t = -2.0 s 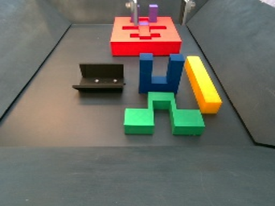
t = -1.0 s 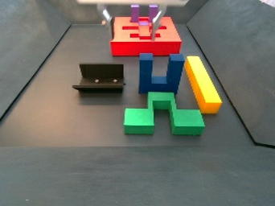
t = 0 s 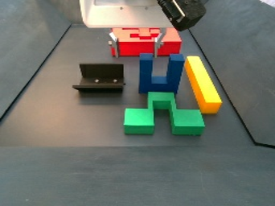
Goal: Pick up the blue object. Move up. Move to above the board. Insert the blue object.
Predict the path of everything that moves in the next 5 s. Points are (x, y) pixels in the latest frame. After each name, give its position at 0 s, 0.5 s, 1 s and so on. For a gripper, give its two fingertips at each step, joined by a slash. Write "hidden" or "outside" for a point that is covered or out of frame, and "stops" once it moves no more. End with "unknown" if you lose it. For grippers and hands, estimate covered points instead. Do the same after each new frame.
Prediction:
blue U-shaped block: (161, 74) (161, 74) (161, 74) (158, 74) (159, 74) (158, 73) (156, 66) (161, 39) (165, 10) hidden hidden
gripper: (118, 55)/(152, 56) (121, 60)/(155, 60) (124, 64)/(157, 64) (133, 66)/(148, 65) (134, 66)/(150, 66) (134, 65)/(149, 65) (131, 58)/(147, 58) (133, 19)/(151, 18) outside outside outside

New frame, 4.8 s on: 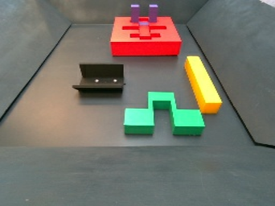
blue U-shaped block: hidden hidden hidden hidden hidden (134, 1) (138, 4) (142, 9) (143, 13) (143, 17) (144, 20)
gripper: outside outside outside outside outside outside outside outside outside (125, 7)/(136, 8) (125, 8)/(137, 9)

